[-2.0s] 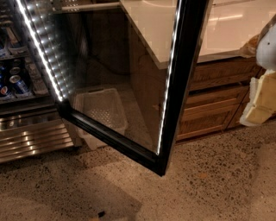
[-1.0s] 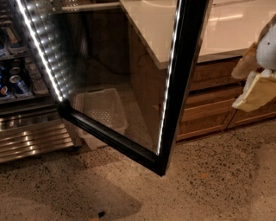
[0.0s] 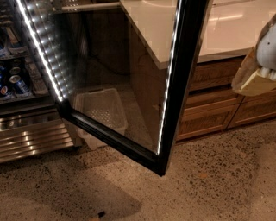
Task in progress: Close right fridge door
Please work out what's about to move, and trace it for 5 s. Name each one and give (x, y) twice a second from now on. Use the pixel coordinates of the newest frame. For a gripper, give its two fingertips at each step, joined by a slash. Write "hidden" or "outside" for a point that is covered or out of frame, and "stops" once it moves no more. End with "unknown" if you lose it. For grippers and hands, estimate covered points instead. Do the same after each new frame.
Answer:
robot gripper: (232, 86)/(234, 90) (231, 80)/(232, 84) (228, 71)/(229, 76) (228, 64)/(230, 69) (226, 62)/(228, 67) (220, 66)/(222, 70) (208, 69)/(210, 74) (198, 72)/(200, 76) (192, 74)/(193, 78) (187, 76)/(188, 80) (182, 78)/(183, 82)

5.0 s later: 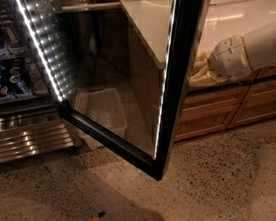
glass fridge door with steel frame: (118, 68) (117, 68) (111, 72) (104, 77) (97, 79) (96, 80) (97, 79) (99, 79) (99, 79) (94, 80) (88, 82)
robot gripper: (182, 78)/(183, 82) (177, 79)/(179, 84) (170, 79)/(171, 84) (163, 79)/(164, 84) (159, 78)/(161, 83) (143, 73)/(145, 78) (130, 68)/(132, 73) (120, 64)/(122, 69) (110, 62)/(112, 67) (104, 63)/(106, 68) (98, 64)/(100, 69)

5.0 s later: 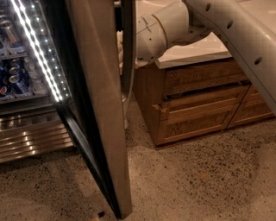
glass fridge door with steel frame: (88, 82) (74, 88) (50, 97) (44, 104) (38, 112) (36, 112) (42, 97) (48, 83) (50, 78) (68, 73) (82, 68)
robot gripper: (98, 64)/(100, 69) (83, 65)/(84, 71) (72, 65)/(74, 70) (56, 66)/(58, 72) (41, 68)/(43, 74) (30, 69)/(32, 75) (31, 69)/(33, 75) (31, 69)/(33, 75) (32, 77)/(34, 82) (29, 77)/(31, 82) (29, 72)/(29, 76)

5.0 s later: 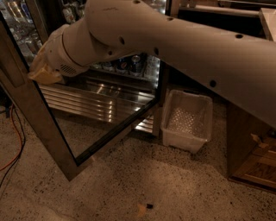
glass fridge door with steel frame: (82, 68) (91, 66) (99, 64) (92, 68) (84, 71) (84, 71) (85, 69) (85, 68) (85, 68) (86, 67) (86, 66)
robot gripper: (29, 72)/(29, 76) (28, 72)/(29, 76) (28, 72)/(28, 76) (28, 70)/(28, 74) (28, 68)/(28, 72) (27, 66)/(28, 70) (26, 62)/(26, 66) (28, 60)/(28, 64) (27, 57)/(28, 61) (27, 54)/(28, 58) (27, 48)/(27, 52)

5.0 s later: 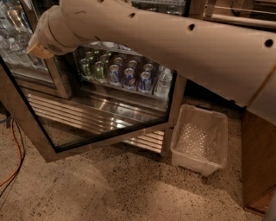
glass fridge door with steel frame: (86, 66) (87, 65) (87, 64) (89, 63) (90, 63) (91, 62) (92, 62) (94, 61) (99, 62) (107, 65) (112, 68)
robot gripper: (27, 48)/(27, 52) (27, 46)/(28, 50) (31, 43)/(31, 47) (30, 41)/(31, 45) (31, 38)/(31, 42) (32, 36)/(32, 39) (35, 34)/(35, 38) stops

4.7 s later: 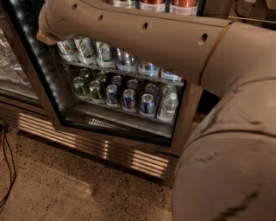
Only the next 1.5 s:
glass fridge door with steel frame: (110, 66) (113, 69) stops
robot gripper: (37, 35)/(37, 38) (37, 33)/(37, 37) (34, 30)/(35, 34) (16, 28)/(16, 33)

